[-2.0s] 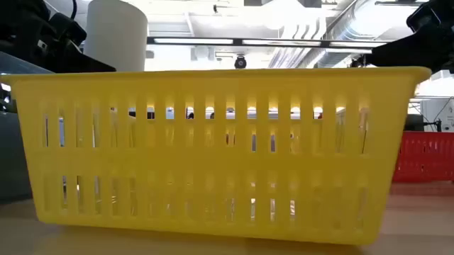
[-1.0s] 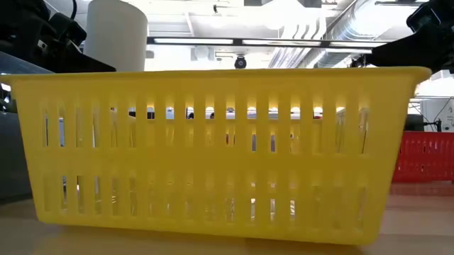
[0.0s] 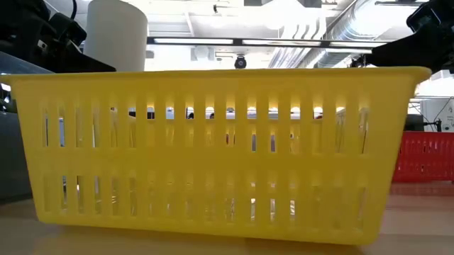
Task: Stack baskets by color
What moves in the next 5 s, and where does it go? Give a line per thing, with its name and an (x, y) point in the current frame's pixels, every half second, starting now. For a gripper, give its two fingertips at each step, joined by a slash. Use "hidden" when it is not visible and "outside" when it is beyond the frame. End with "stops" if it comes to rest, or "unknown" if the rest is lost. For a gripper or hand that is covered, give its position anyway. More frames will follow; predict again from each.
robot's left gripper: (122, 79)/(117, 73) (122, 78)/(117, 73) (122, 79)/(117, 73) (123, 78)/(117, 73) (122, 78)/(117, 71) (124, 81)/(117, 71) (121, 44)/(111, 29) (109, 37)/(96, 19) (57, 20)/outside (33, 64)/outside (28, 105)/outside

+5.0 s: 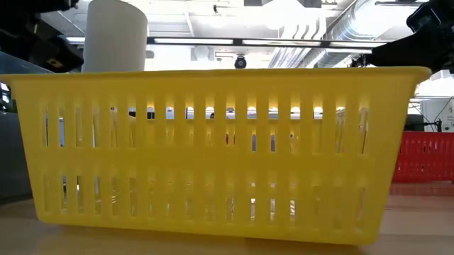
clear plastic bin: (17, 127) (17, 127) (17, 127) (27, 89) (67, 45) (132, 33) (209, 40) (231, 18) (231, 1) (245, 20) (260, 60)
robot's left gripper: (28, 105)/outside (17, 139)/outside (9, 157)/(5, 157) outside (68, 55)/(68, 55) (154, 44)/(154, 44) (207, 43)/(207, 43) (223, 5)/(223, 5) outside (239, 9)/(239, 9) (252, 59)/(252, 59)

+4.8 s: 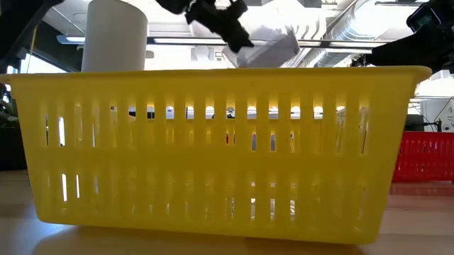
clear plastic bin: (261, 44) (258, 84) (256, 92) (255, 98) (251, 112) (249, 119) (249, 120) (249, 120) (247, 122) (248, 121) (251, 119)
robot's left gripper: (251, 44)/(251, 44) (250, 72)/(250, 72) (246, 81)/(246, 81) (243, 85)/(243, 85) (239, 89)/(239, 89) (236, 88)/(236, 88) (236, 87)/(236, 87) (236, 87)/(236, 87) (233, 90)/(233, 90) (236, 89)/(236, 89) (239, 87)/(239, 87)
robot's right gripper: (371, 53)/(366, 58) (371, 53)/(366, 58) (371, 53)/(366, 58) (371, 53)/(365, 58) (370, 31)/(365, 38) (365, 16)/(362, 22) (361, 2)/(360, 7) outside (308, 15)/(312, 16) (280, 44)/(290, 48) (274, 71)/(285, 74)

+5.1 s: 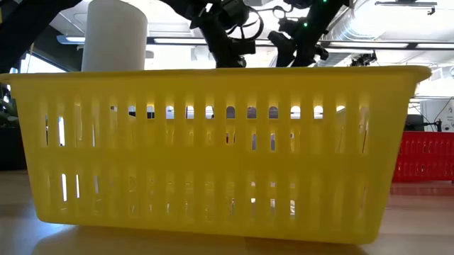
clear plastic bin: (251, 118) (251, 118) (256, 120) (261, 122) (266, 124) (267, 104) (257, 120) (258, 128) (261, 134) stops
robot's left gripper: (239, 87)/(239, 87) (240, 87)/(240, 87) (244, 87)/(244, 88) (237, 73)/(239, 77) (224, 57)/(226, 60) (217, 36)/(218, 38) (209, 17)/(211, 19) (207, 15)/(209, 16) (208, 15)/(209, 16) (206, 17)/(208, 19) (205, 18)/(207, 20)
robot's right gripper: (275, 75)/(286, 77) (279, 82)/(282, 83) (284, 85)/(285, 85) (288, 87)/(288, 87) (291, 92)/(291, 92) (289, 92)/(289, 92) (286, 105)/(286, 105) (293, 112)/(293, 112) stops

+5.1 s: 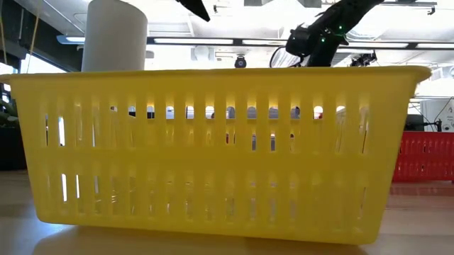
robot's left gripper: (205, 18)/(207, 20) (204, 18)/(206, 20) (203, 19)/(205, 21) (194, 30)/(195, 30) (197, 33)/(199, 30) (193, 51)/(194, 48) (184, 67)/(186, 64) (183, 69)/(185, 67) stops
robot's right gripper: (296, 113)/(296, 113) (291, 110)/(299, 113) (286, 101)/(293, 104) (271, 87)/(275, 87) (271, 89)/(273, 87) (273, 93)/(275, 91) (267, 90)/(267, 87) (262, 105)/(262, 103) (266, 120)/(266, 116) (268, 119)/(268, 119) (266, 101)/(266, 101)

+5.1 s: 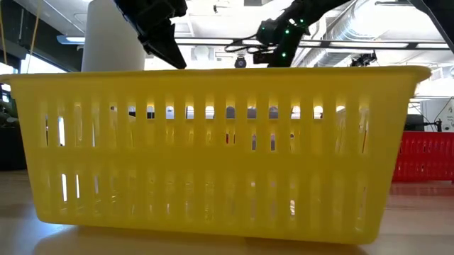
clear plastic bin: (253, 129) (260, 129) (259, 133) (257, 136) (256, 139) (256, 142) stops
robot's right gripper: (267, 99)/(267, 99) (272, 106)/(272, 106) (266, 115)/(266, 115) (262, 113)/(262, 113) (262, 116)/(262, 116) (267, 124)/(267, 124) (273, 122)/(274, 122) (293, 104)/(294, 107) (306, 106)/(305, 111) (327, 118)/(323, 120) (346, 128)/(341, 129)

